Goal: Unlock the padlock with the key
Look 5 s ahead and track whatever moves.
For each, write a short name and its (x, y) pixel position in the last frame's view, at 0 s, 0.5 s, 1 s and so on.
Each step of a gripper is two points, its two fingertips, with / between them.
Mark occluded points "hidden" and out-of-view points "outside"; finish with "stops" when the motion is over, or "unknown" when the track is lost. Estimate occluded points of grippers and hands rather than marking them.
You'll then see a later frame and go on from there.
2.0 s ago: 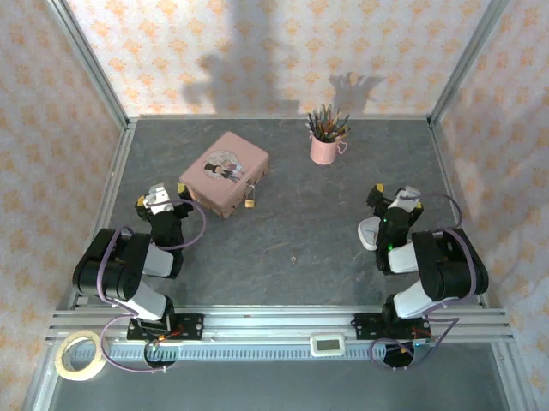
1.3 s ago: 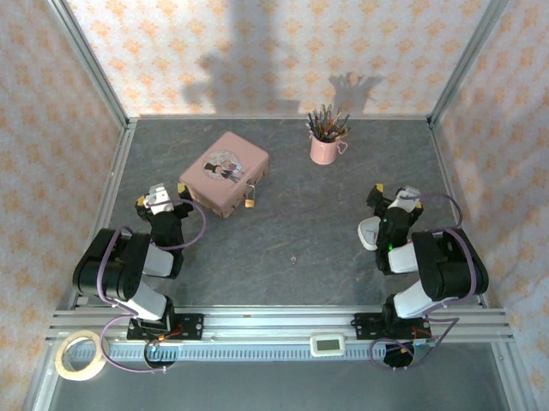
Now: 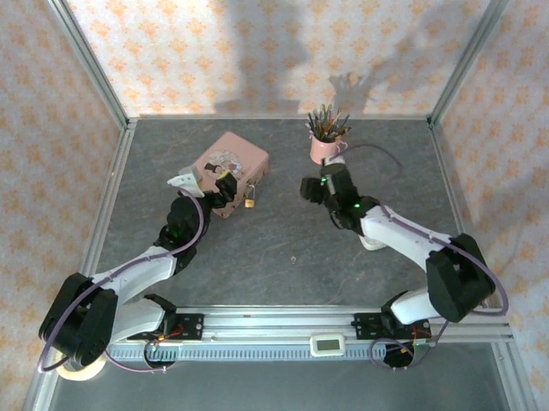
small metal key: (293, 259) (293, 259) hidden hidden hidden (268, 199) (263, 193) (264, 192) (265, 190) stops
robot's left gripper: (200, 176)/(227, 170) (200, 182)/(224, 172) (196, 185)/(220, 174) (197, 183)/(220, 172) (226, 184)/(240, 177) (257, 184)/(264, 182) (263, 182)/(264, 182) (263, 179)/(263, 179) stops
robot's right gripper: (307, 182)/(324, 183) (284, 258)/(299, 254) (292, 259)/(300, 258) (294, 248)/(294, 248) (287, 206)/(287, 206) (272, 198)/(272, 198) (268, 195)/(268, 195) (277, 181)/(285, 176) (270, 188)/(274, 185) (268, 188)/(270, 186) (265, 191)/(265, 190)

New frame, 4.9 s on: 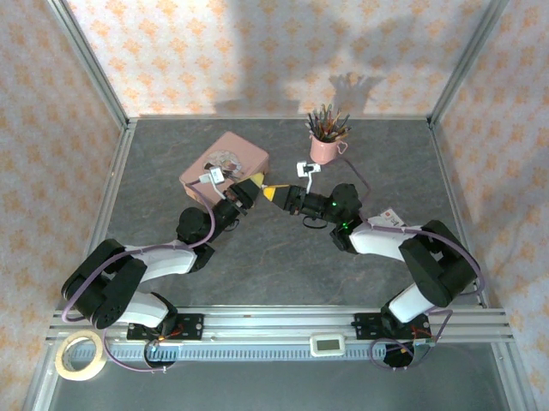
small metal key: (262, 187) (261, 189) (262, 188) (275, 188) (290, 198) (290, 197) (290, 197) (290, 197) (290, 199) (288, 199) (278, 213)
robot's left gripper: (262, 175)/(262, 175) (260, 177)/(260, 177) (259, 177)/(260, 177) (234, 184)/(242, 179) (238, 205)/(248, 198) (217, 201)/(229, 193) (228, 195)/(244, 188) (234, 191)/(250, 183) (241, 188)/(248, 184) (247, 188)/(249, 187) (256, 188)/(257, 187)
robot's right gripper: (265, 191)/(266, 190) (265, 189)/(265, 189) (263, 189)/(263, 189) (280, 190)/(280, 190) (294, 199)/(294, 199) (295, 200)/(295, 200) (295, 200)/(295, 200) (295, 200)/(295, 200) (296, 201)/(296, 201) (294, 202)/(294, 202) (284, 215)/(284, 215)

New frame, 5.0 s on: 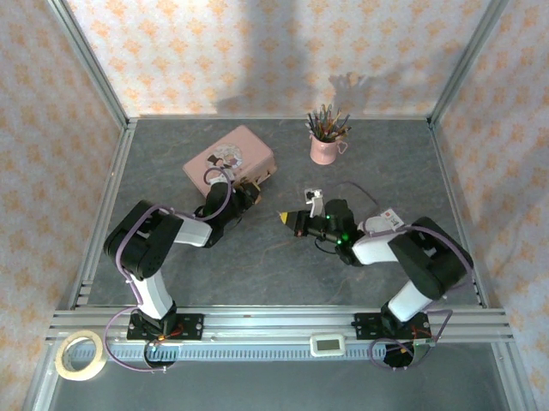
pink tin case: (230, 167) (238, 164) stops
small metal key: (278, 213) (268, 213) (271, 207) (269, 205) (270, 209) (270, 209) (270, 209) (269, 208) (269, 206) (268, 203) (267, 202)
robot's right gripper: (284, 215)/(284, 215) (272, 215)/(272, 215) (274, 211)/(274, 211) (272, 207)/(272, 207) (274, 213)/(274, 213) (274, 213)/(274, 213) (274, 213)/(274, 213) (274, 211)/(274, 211) (272, 207)/(272, 207) (272, 204)/(272, 204) (271, 202)/(271, 202)

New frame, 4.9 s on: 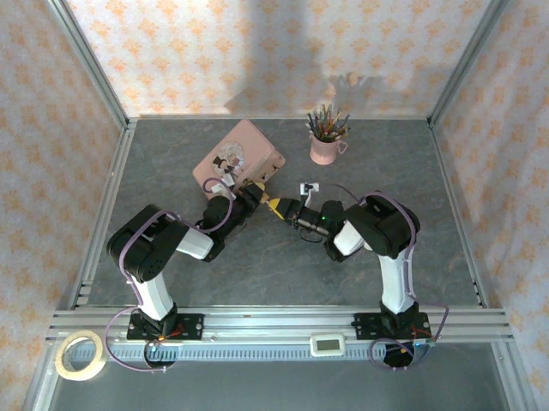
small metal key: (267, 202) (266, 200) (264, 197) (260, 192) (259, 193) (261, 204) stops
robot's left gripper: (263, 187)/(263, 186) (262, 184)/(262, 184) (259, 181)/(259, 180) (254, 177)/(254, 177) (252, 178)/(252, 177) (254, 186)/(255, 185) (255, 189)/(256, 188) stops
robot's right gripper: (271, 202)/(271, 202) (269, 198)/(269, 198) (266, 196)/(266, 196) (262, 191)/(262, 191) (260, 192)/(260, 192) (277, 184)/(275, 191) (264, 200)/(272, 200) (269, 215)/(278, 220) (263, 204)/(267, 210) stops

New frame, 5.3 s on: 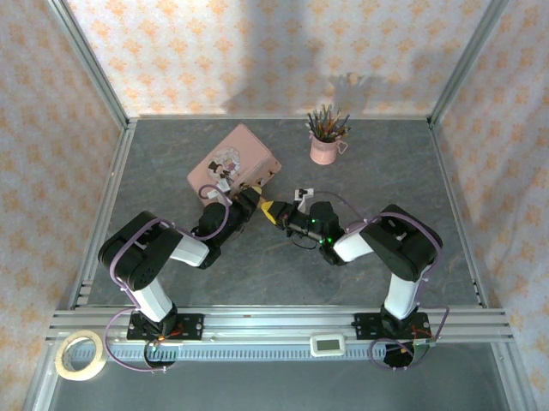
pink tin case: (234, 168) (232, 167) (235, 168) (238, 168) (237, 167) (234, 163) (236, 158) (244, 168) (251, 174) (253, 180) (253, 180)
brass padlock: (258, 199) (258, 199) (260, 201) (262, 202) (260, 199) (257, 191) (254, 183) (258, 191) (261, 202) (262, 217) (262, 220)
small metal key: (262, 206) (263, 206) (265, 207) (267, 209) (267, 206) (264, 198) (261, 190) (264, 199) (265, 212) (265, 226) (266, 229)
robot's left gripper: (259, 191)/(260, 189) (260, 192)/(261, 191) (263, 194)/(264, 193) (264, 195)/(265, 194) (264, 195)/(264, 193) (261, 187)/(261, 186) (254, 174)/(255, 174) (258, 182)/(259, 181) (261, 195)/(263, 194) (262, 211)/(267, 208) (242, 208)/(253, 200)
robot's right gripper: (264, 207)/(264, 207) (264, 208)/(264, 208) (265, 206)/(267, 209) (270, 209)/(271, 211) (270, 209)/(270, 210) (266, 202)/(266, 202) (262, 188)/(262, 188) (266, 197)/(265, 199) (275, 204)/(276, 213) (284, 199)/(292, 205) (289, 206)/(298, 211)

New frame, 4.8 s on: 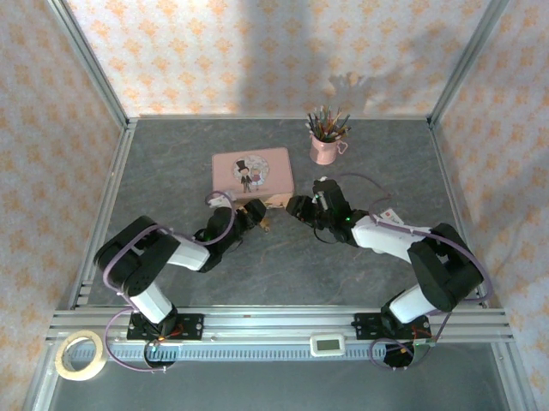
brass padlock: (262, 220) (262, 220) hidden hidden hidden hidden hidden (263, 212) (262, 212) (260, 212) (255, 211)
robot's left gripper: (251, 210)/(262, 202) (228, 206)/(239, 196) (198, 202)/(207, 189) (201, 206)/(210, 193) (202, 205)/(211, 192) (202, 202)/(210, 190) (200, 202)/(209, 189) (221, 203)/(228, 195) (249, 201)/(253, 196) (255, 197)/(256, 196) (255, 197)/(255, 197)
robot's right gripper: (289, 206)/(298, 211) (263, 209)/(276, 210) (245, 227)/(260, 221) (256, 219)/(267, 213) (265, 223)/(274, 217) (267, 222)/(276, 217) (273, 213)/(274, 212) (270, 212)/(270, 212) (264, 214)/(264, 214) (262, 214)/(262, 214) (261, 206)/(270, 201)

